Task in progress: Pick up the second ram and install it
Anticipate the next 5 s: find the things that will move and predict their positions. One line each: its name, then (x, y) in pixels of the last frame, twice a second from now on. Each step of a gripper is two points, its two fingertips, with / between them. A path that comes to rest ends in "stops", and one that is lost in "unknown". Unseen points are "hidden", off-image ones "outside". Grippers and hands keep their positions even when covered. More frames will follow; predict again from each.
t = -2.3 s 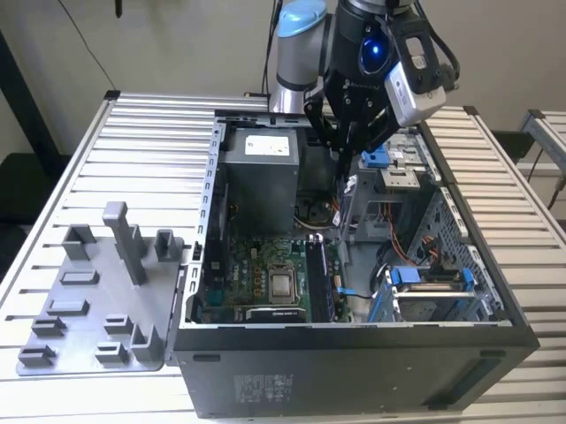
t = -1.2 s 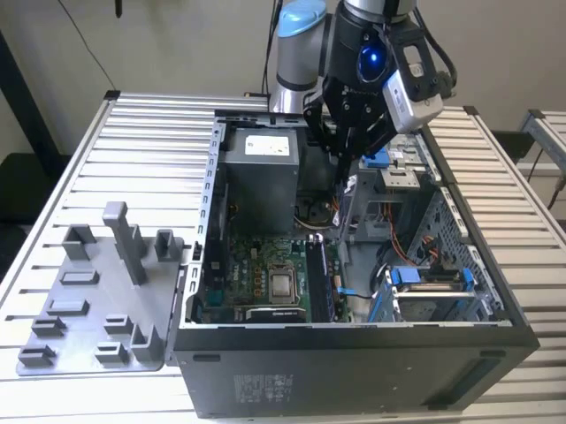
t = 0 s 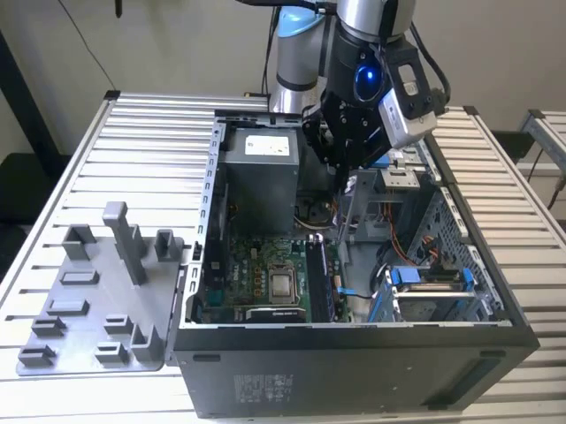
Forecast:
RAM stick: (337, 202) (336, 206) (336, 209) (336, 211) (336, 212) (335, 215) (335, 217) (334, 219) (334, 220) (334, 223) (333, 226)
black robot gripper: (334, 197)/(341, 197) (334, 201)/(340, 201) (333, 204)/(339, 204) (333, 206)/(339, 206) (332, 206)/(339, 206) (332, 210)/(338, 210) (331, 212)/(337, 212) (331, 214)/(337, 214) (331, 214)/(337, 214) (331, 217)/(337, 217) (330, 220)/(336, 220)

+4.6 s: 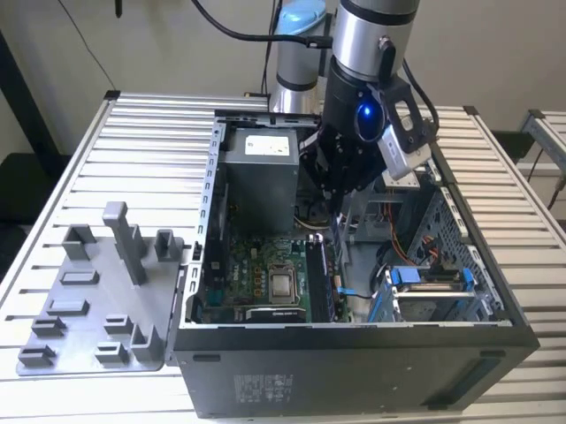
RAM stick: (333, 223) (333, 226) (332, 229) (332, 231) (330, 237) (329, 241) (327, 245) (327, 247) (326, 249) (324, 254) (323, 257)
black robot gripper: (331, 218)/(337, 218) (330, 221)/(336, 221) (330, 223)/(336, 223) (329, 226)/(335, 226) (327, 231)/(333, 231) (326, 235)/(332, 235) (325, 239)/(331, 239) (324, 241)/(330, 241) (323, 244)/(329, 244) (321, 248)/(327, 248) (320, 252)/(325, 252)

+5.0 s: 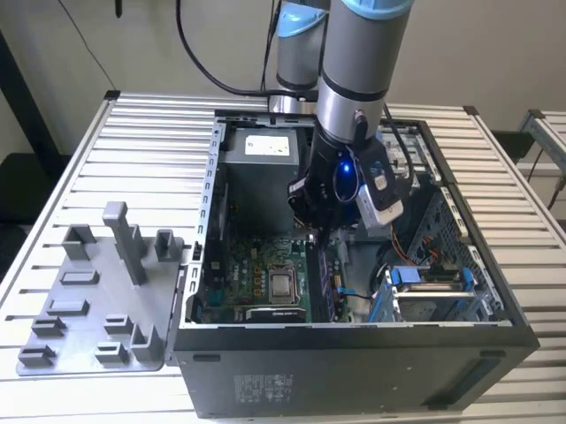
RAM stick: (323, 257) (322, 259) (322, 260) (322, 260) (322, 260) (322, 261) (322, 264) (321, 268) (321, 271) (320, 274) (320, 276)
black robot gripper: (320, 252)/(325, 252) (320, 254)/(325, 254) (319, 254)/(325, 254) (319, 254)/(325, 254) (319, 254)/(325, 254) (319, 256)/(325, 256) (319, 259)/(324, 259) (318, 262)/(324, 262) (318, 266)/(323, 266) (317, 269)/(323, 269) (317, 272)/(323, 272)

